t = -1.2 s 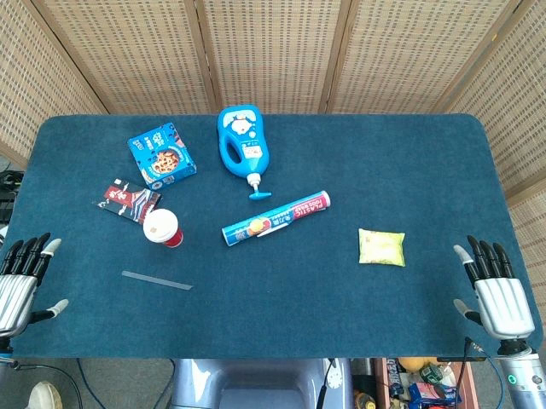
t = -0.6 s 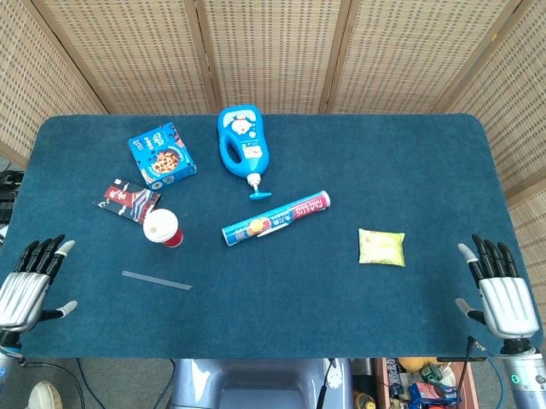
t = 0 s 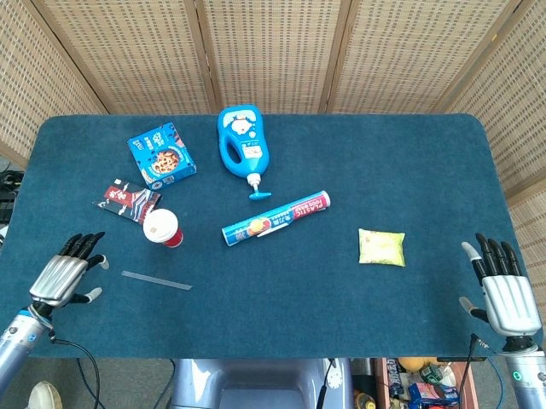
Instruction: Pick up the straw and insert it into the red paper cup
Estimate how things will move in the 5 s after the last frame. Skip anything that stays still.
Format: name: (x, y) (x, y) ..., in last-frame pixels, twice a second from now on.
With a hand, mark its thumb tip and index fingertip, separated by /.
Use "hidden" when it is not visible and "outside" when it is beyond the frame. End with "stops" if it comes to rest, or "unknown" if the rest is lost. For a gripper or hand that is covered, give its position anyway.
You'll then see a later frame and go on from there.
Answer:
translucent straw: (157, 280) (157, 280) (157, 280) (157, 280) (157, 281) (155, 281) (142, 277) (117, 248) (113, 224) (121, 213) (130, 211)
left robot hand: (101, 290)/(107, 267) (116, 287)/(122, 270) (124, 280)/(129, 267) (125, 280)/(131, 268) (127, 280)/(132, 270) (126, 279)/(128, 271) (112, 272)/(115, 264) (80, 238)/(85, 230) (78, 211)/(85, 205) (97, 200)/(104, 194) (112, 199)/(118, 194)
right robot hand: (461, 298)/(462, 243) (461, 297)/(463, 243) (461, 297)/(463, 243) (460, 299)/(462, 244) (461, 298)/(463, 243) (461, 299)/(463, 243) (460, 299)/(463, 243) (465, 294)/(471, 238) (472, 291)/(480, 236) (476, 291)/(486, 235) (477, 291)/(486, 234)

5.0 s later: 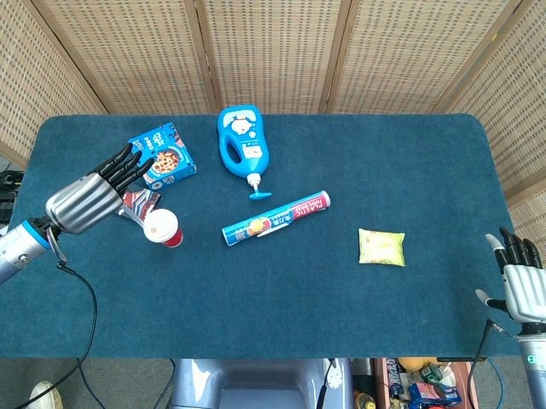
translucent straw: (130, 211) (135, 211) (136, 211) (135, 211) (135, 212) (135, 213) (141, 218) (146, 222) hidden hidden (154, 233)
left robot hand: (112, 199)/(118, 194) (119, 199)/(125, 194) (120, 199)/(126, 194) (118, 198)/(124, 193) (119, 199)/(125, 194) (120, 200)/(126, 195) (128, 207)/(134, 201) (136, 216)/(144, 207) (140, 223)/(149, 202) (139, 224)/(154, 191) (138, 222)/(163, 188)

